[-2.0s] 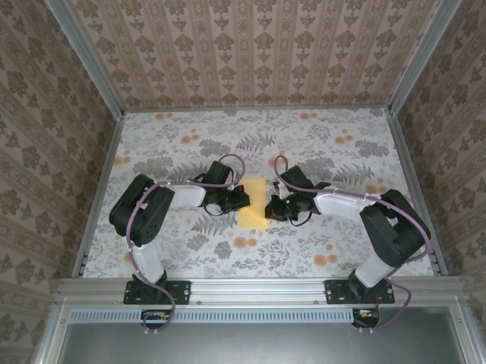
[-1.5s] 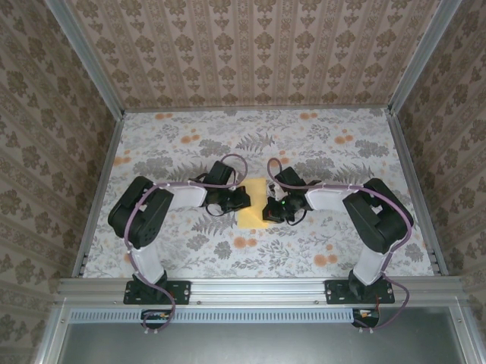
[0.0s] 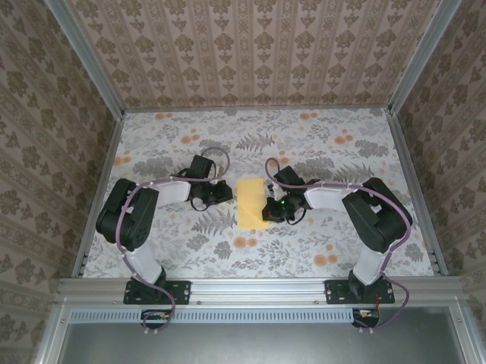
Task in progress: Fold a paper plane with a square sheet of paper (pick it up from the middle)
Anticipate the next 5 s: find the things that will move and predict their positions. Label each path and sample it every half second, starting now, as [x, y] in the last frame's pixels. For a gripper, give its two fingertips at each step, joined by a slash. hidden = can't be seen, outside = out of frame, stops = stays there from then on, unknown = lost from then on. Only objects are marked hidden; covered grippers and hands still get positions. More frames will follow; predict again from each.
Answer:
yellow sheet of paper: [252, 203] [252, 203] [252, 203] [252, 203] [252, 203] [252, 203] [252, 203] [252, 203] [252, 203] [247, 198] [238, 191]
robot's left gripper: [229, 198]/[231, 197] [220, 194]/[236, 187] [220, 201]/[240, 193] [222, 201]/[242, 193] [225, 203]/[244, 194] [228, 205]/[247, 195] [234, 206]/[251, 196] [241, 207]/[251, 200] [248, 202]/[255, 197] [252, 201]/[254, 200] [230, 180]/[231, 180]
robot's right gripper: [263, 220]/[264, 220] [262, 201]/[272, 202] [257, 204]/[265, 204] [257, 203]/[265, 203] [257, 201]/[266, 201] [257, 200]/[263, 200] [259, 201]/[259, 201] [265, 198]/[266, 198] [264, 198]/[266, 198] [274, 177]/[286, 180] [284, 172]/[301, 176]

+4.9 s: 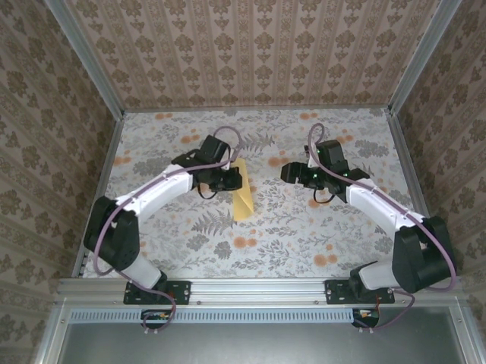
yellow sheet of paper: [240, 190] [230, 193] [221, 196] [225, 197] [229, 197] [231, 197] [231, 197] [231, 197] [235, 197] [244, 200] [248, 201]
robot's left gripper: [239, 185]/[240, 185] [203, 181]/[205, 182] [221, 195]/[222, 196] [237, 203]/[245, 206] [241, 204]/[256, 205] [243, 205]/[249, 205] [241, 201]/[245, 200] [200, 211]/[223, 202] [213, 210]/[235, 201] [231, 193]/[248, 186] [203, 197]/[222, 185]
robot's right gripper: [282, 174]/[298, 178] [289, 173]/[307, 177] [293, 174]/[311, 179] [294, 177]/[312, 182] [291, 179]/[308, 185] [266, 195]/[270, 196] [257, 202]/[258, 202] [257, 201]/[259, 202] [257, 201]/[259, 202] [263, 196]/[265, 196] [255, 189]/[257, 189]

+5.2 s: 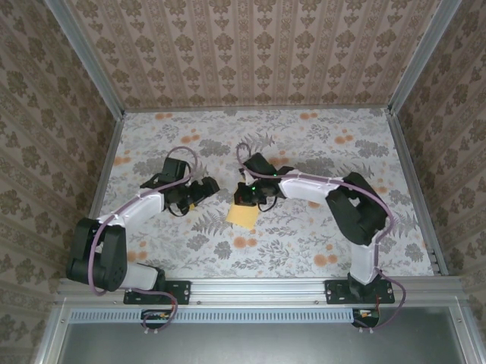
robot's left gripper: [196, 203]/[215, 190] [194, 206]/[213, 192] [199, 205]/[217, 193] [237, 200]/[244, 197] [242, 206]/[244, 205] stops
robot's right gripper: [236, 202]/[237, 202] [232, 212]/[233, 212] [245, 223]/[247, 222] [268, 207]/[278, 210] [270, 210]/[281, 215] [270, 219]/[278, 222] [269, 225]/[274, 227] [266, 227]/[272, 230] [264, 222]/[270, 225] [266, 223]/[269, 224] [267, 222]/[267, 222]

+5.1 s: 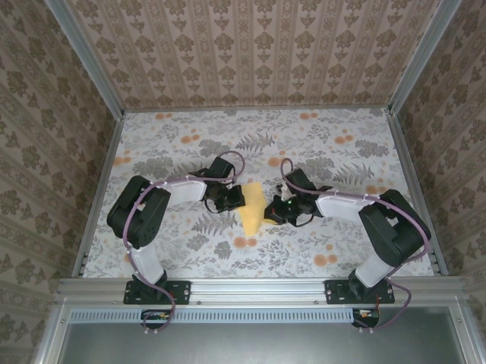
robot's left gripper: [242, 206]/[242, 206] [241, 204]/[242, 204] [240, 202]/[241, 202] [241, 202]/[241, 201] [241, 202]/[241, 201] [241, 202]/[241, 201] [239, 202]/[241, 201] [227, 195]/[230, 193] [238, 201]/[239, 201] [243, 208]/[243, 208] [242, 211]/[242, 211]
robot's right gripper: [263, 219]/[264, 220] [251, 213]/[252, 213] [251, 213]/[251, 213] [249, 212]/[250, 213] [249, 213]/[249, 213] [248, 212]/[248, 212] [246, 210]/[249, 212] [242, 207]/[249, 212] [248, 212]/[248, 212] stops

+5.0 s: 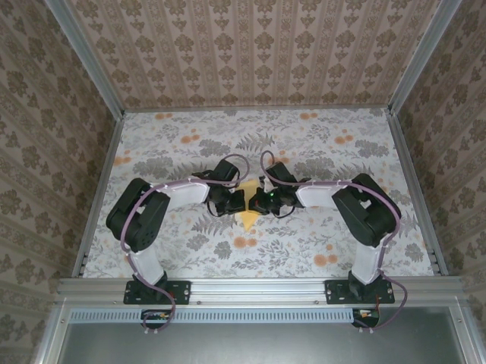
robot's left gripper: [242, 210]/[242, 210] [238, 210]/[238, 210] [238, 210]/[238, 210] [237, 210]/[237, 210] [235, 208]/[235, 208] [235, 207]/[235, 207] [235, 207]/[236, 207] [236, 201]/[237, 201] [247, 208]/[249, 208] [243, 214]/[245, 214] [242, 217]/[244, 216]
robot's right gripper: [249, 209]/[249, 210] [251, 207]/[251, 207] [251, 209]/[251, 210] [264, 199]/[265, 199] [252, 209]/[252, 209] [264, 199]/[265, 199] [249, 202]/[249, 202] stops

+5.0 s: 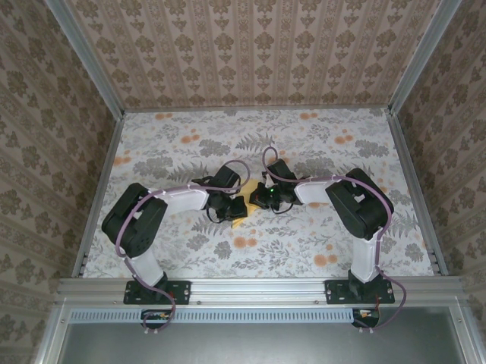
robot's left gripper: [242, 217]/[244, 216] [241, 225]/[243, 224] [234, 231]/[235, 231] [241, 213]/[241, 213] [239, 223]/[239, 223] [233, 229]/[233, 229] [241, 223]/[241, 223] stops
robot's right gripper: [250, 204]/[250, 204] [250, 204]/[250, 204] [250, 204]/[250, 204] [250, 204]/[250, 204] [250, 204]/[251, 204] [256, 206]/[256, 207] [257, 207]/[258, 207] [256, 207]/[257, 208] [249, 217]/[249, 217] [249, 217]/[250, 217] [268, 202]/[268, 202]

